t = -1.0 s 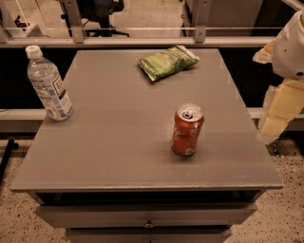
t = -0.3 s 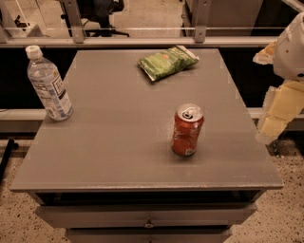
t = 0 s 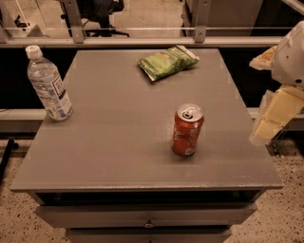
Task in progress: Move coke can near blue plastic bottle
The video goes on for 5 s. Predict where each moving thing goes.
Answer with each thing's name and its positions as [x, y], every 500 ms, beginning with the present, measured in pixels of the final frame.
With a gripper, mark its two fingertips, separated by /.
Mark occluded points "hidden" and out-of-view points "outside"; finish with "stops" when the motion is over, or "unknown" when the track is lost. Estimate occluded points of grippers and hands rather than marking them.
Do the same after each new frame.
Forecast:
red coke can: [187, 130] [187, 130] [187, 130] [187, 130] [187, 130] [184, 132] [183, 127] [181, 125] [176, 124] [136, 111] [109, 101]
white gripper with yellow fingers: [254, 141]/[250, 65] [235, 146]/[235, 75] [215, 151]/[218, 86] [199, 158]/[204, 98] [185, 158]/[195, 107] [181, 144]/[191, 115] [180, 137]/[190, 112] [178, 136]/[188, 110] [173, 135]/[183, 109] [132, 120]/[141, 95] [105, 109]/[113, 86]

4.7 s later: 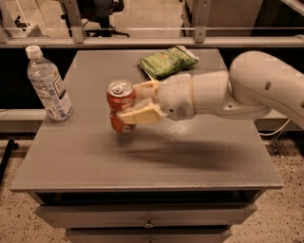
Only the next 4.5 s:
red coke can: [122, 106] [102, 98] [93, 94] [89, 93] [86, 92] [84, 92] [84, 94] [86, 95] stops
white gripper with yellow fingers: [119, 115]/[126, 91] [99, 106]/[106, 83] [89, 102]/[97, 80] [85, 99]/[93, 79] [82, 98]/[89, 79] [79, 98]/[87, 78] [77, 101]/[86, 78] [82, 113]/[98, 67] [105, 109]/[122, 56] [125, 103]/[141, 48]

